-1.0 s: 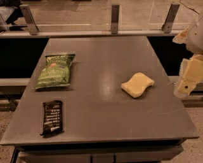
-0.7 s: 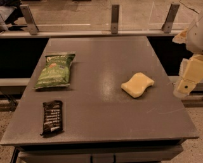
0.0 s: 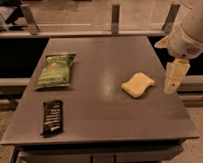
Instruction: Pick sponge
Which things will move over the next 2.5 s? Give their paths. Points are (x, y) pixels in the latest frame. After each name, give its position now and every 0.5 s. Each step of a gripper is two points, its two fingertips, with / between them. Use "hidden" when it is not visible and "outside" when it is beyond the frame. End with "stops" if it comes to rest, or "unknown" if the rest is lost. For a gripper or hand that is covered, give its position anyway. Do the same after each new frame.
yellow sponge: (138, 85) (138, 85) (138, 85) (136, 84) (139, 80) (141, 76)
robot gripper: (155, 46)/(168, 92) (141, 55)/(157, 92) (132, 65)/(147, 96) (128, 76)/(140, 95) (131, 73)/(142, 90) (134, 69)/(145, 86)

